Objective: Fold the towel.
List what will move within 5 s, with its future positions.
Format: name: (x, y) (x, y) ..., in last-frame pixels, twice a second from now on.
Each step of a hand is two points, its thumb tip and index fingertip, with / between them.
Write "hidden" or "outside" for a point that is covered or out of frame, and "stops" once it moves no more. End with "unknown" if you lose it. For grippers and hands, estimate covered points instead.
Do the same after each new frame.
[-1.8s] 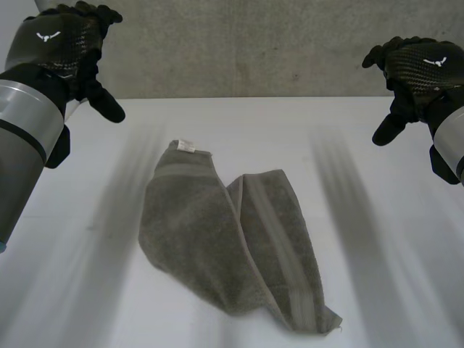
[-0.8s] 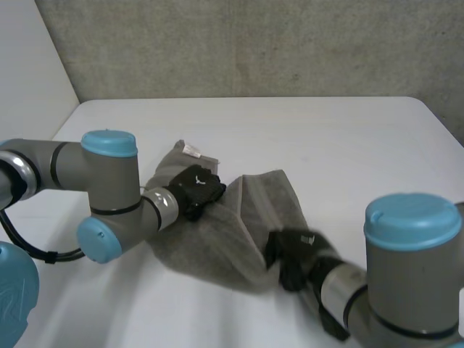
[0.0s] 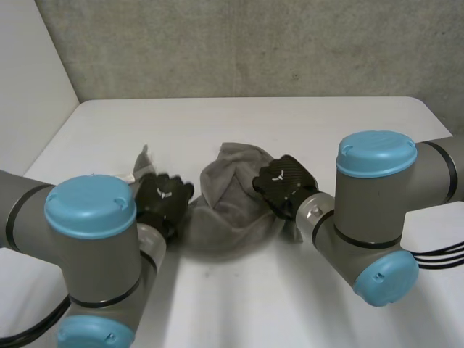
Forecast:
gray towel: (221, 204) (226, 206) (225, 203) (230, 161) (234, 153) (238, 175) (241, 194) (242, 197) (243, 198) (241, 170) (239, 136)
left robot hand: (178, 231)/(191, 197) (156, 192)/(182, 155) (152, 201)/(170, 181) (121, 136)/(137, 114) (119, 131)/(134, 107) (144, 180)/(157, 155) (161, 218)/(174, 193) (148, 214)/(164, 188) (142, 207)/(160, 184) (102, 143)/(116, 125) (52, 78)/(61, 59)
right robot hand: (276, 210)/(256, 186) (310, 223)/(292, 199) (315, 219)/(295, 191) (342, 153)/(322, 136) (350, 142)/(329, 126) (339, 180)/(319, 160) (333, 212)/(313, 188) (347, 221)/(328, 197) (356, 223)/(337, 198) (388, 157)/(367, 137) (419, 91)/(393, 79)

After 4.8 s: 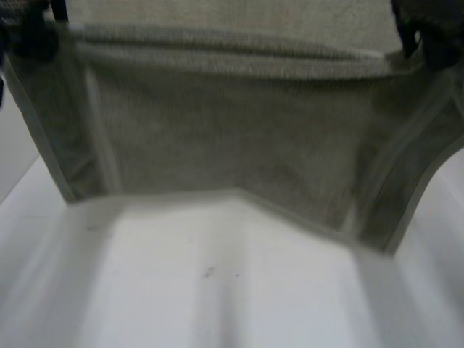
gray towel: (239, 129) (239, 147) (238, 165) (239, 172) (242, 173) (242, 178) (241, 187) (239, 196) (236, 161) (232, 127) (249, 164)
left robot hand: (40, 57)/(49, 38) (69, 109)/(78, 90) (99, 162)/(106, 142) (110, 182)/(117, 162) (108, 181)/(115, 159) (112, 194)/(123, 170) (120, 216)/(137, 191) (128, 239)/(152, 212) outside outside (85, 122)/(94, 104)
right robot hand: (436, 65)/(410, 54) (394, 129)/(369, 116) (351, 192)/(328, 178) (342, 214)/(324, 199) (355, 208)/(344, 191) (364, 208)/(353, 190) (370, 213)/(356, 192) (376, 218)/(358, 194) (419, 145)/(402, 125) (463, 71)/(445, 56) (401, 111)/(381, 91)

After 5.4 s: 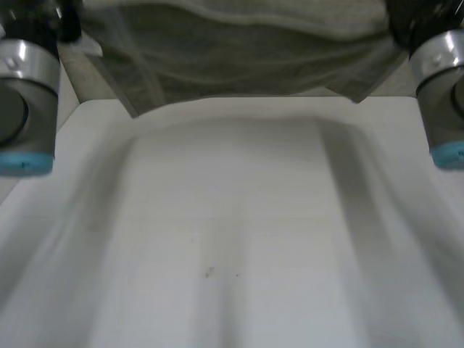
gray towel: (236, 52) (243, 188) (248, 205) (252, 199) (253, 200) (254, 200) (291, 204) (336, 210) (305, 210) (293, 210) (288, 210)
left robot hand: (71, 38)/(75, 16) (102, 231)/(116, 212) (75, 205)/(91, 182) (122, 176)/(130, 156) (113, 176)/(122, 120) (110, 182)/(118, 105) (111, 188)/(117, 112) (110, 190)/(117, 114) (111, 194)/(119, 118) (153, 187)/(167, 109) (180, 180)/(198, 100)
right robot hand: (411, 49)/(397, 36) (370, 217)/(352, 196) (399, 191)/(375, 165) (355, 175)/(339, 150) (380, 201)/(359, 161) (399, 225)/(378, 185) (401, 233)/(386, 208) outside (297, 212)/(265, 160) (346, 229)/(323, 196) (350, 242)/(332, 218)

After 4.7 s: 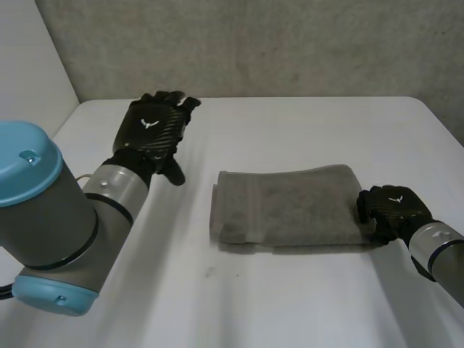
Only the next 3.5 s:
gray towel: (293, 210) (285, 210) (277, 210) (270, 211) (265, 213) stops
left robot hand: (180, 182)/(199, 102) (180, 179)/(197, 98) (179, 176)/(196, 94) (179, 173)/(194, 89) (197, 205)/(209, 131) (215, 237)/(224, 173) (190, 213)/(195, 140) (137, 150)/(135, 57)
right robot hand: (379, 240)/(362, 220) (331, 243)/(311, 217) (283, 247)/(261, 215) (236, 250)/(210, 213) (257, 243)/(232, 203) (279, 236)/(255, 192) (309, 202)/(291, 148) (345, 150)/(334, 80)

